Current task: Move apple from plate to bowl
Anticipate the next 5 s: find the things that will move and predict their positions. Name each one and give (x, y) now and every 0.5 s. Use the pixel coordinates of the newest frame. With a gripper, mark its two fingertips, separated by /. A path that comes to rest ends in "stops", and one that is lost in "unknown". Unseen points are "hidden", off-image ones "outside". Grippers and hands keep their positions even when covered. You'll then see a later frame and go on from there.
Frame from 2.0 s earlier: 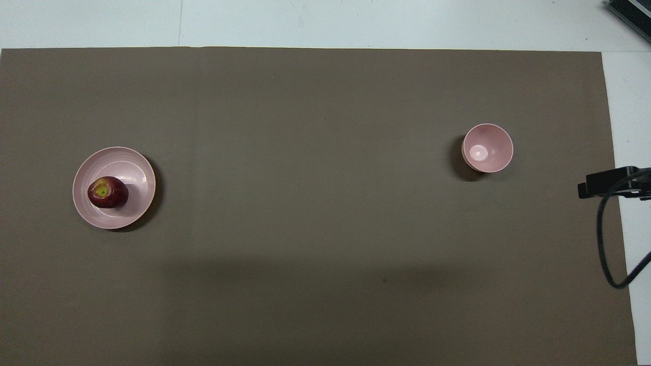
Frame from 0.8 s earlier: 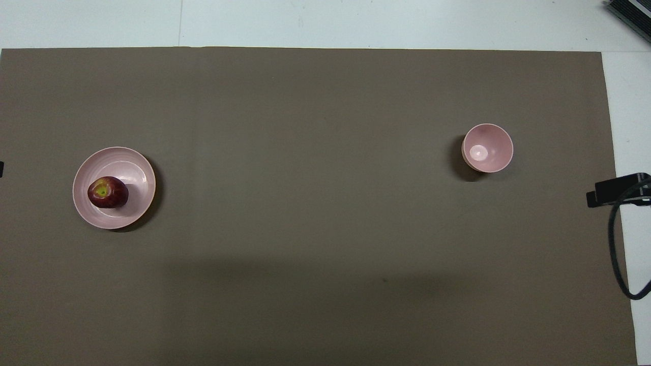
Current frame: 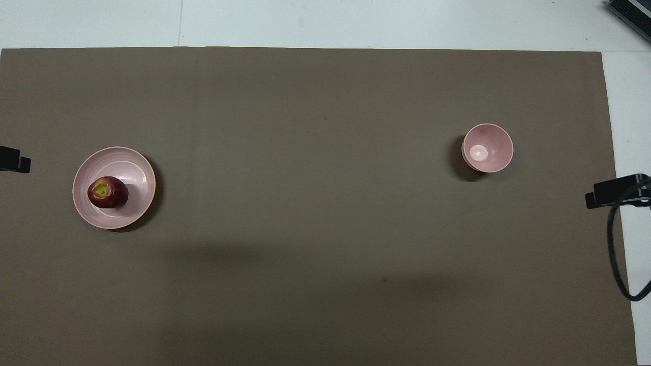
dark red apple: (108, 192) (108, 192) (108, 192) (108, 192) (108, 192) (104, 188) (117, 184) (157, 182) (195, 177) (221, 171) (240, 179)
robot's left gripper: (21, 166)/outside (70, 170)/(19, 170) (98, 181)/(54, 179) (120, 189)/(80, 188) (126, 191)/(88, 190) (123, 190)/(91, 189) (116, 179)/(82, 179) (164, 179)/(138, 183) (205, 168)/(186, 178) (225, 158)/(214, 171) (251, 172)/(240, 182)
robot's right gripper: (650, 202)/(592, 201) (622, 207)/(565, 202) (555, 212)/(505, 193) (463, 210)/(431, 174) (401, 200)/(385, 156) (350, 205)/(341, 160) (345, 207)/(336, 161) (334, 213)/(324, 167) (329, 211)/(320, 164) (309, 212)/(301, 166) (290, 206)/(286, 160)

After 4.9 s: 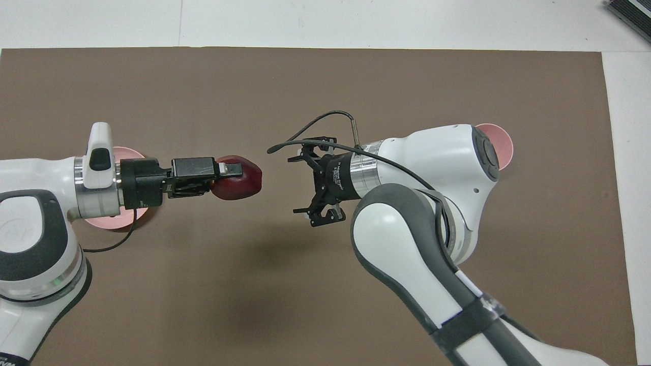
dark red apple: (236, 178) (259, 184) (272, 188) (272, 188) (275, 186) (291, 182) (316, 179) (396, 165) (468, 151) (495, 142) (491, 139)
robot's left gripper: (245, 170)/(235, 181) (273, 178)/(259, 187) (280, 179)/(264, 188) (280, 179)/(264, 188) (280, 183)/(259, 192) (247, 194)/(218, 194) (176, 204)/(139, 195) (119, 178)/(74, 168) (54, 175)/outside (42, 160)/outside (42, 160)/outside
robot's right gripper: (294, 207)/(289, 161) (276, 211)/(273, 164) (270, 208)/(268, 169) (270, 208)/(268, 169) (273, 206)/(271, 167) (302, 198)/(298, 161) (350, 189)/(338, 155) (417, 168)/(396, 142) (486, 151)/(457, 139) (511, 134)/(479, 130) (501, 137)/(471, 135)

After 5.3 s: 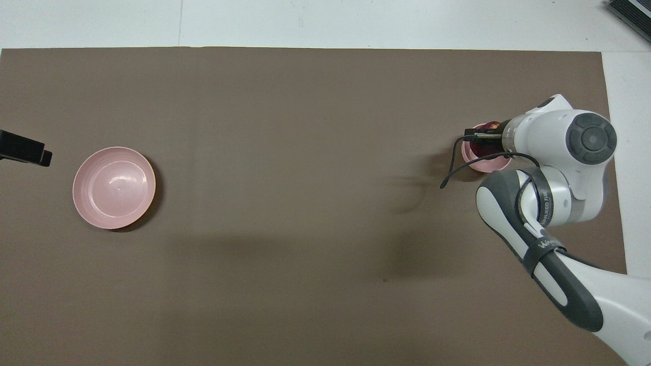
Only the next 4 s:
robot's right gripper: (504, 142)/(474, 141) (509, 141)/(472, 139) (527, 137)/(486, 136) (555, 150)/(508, 148) (599, 181)/(545, 175) (614, 183)/(559, 174) stops

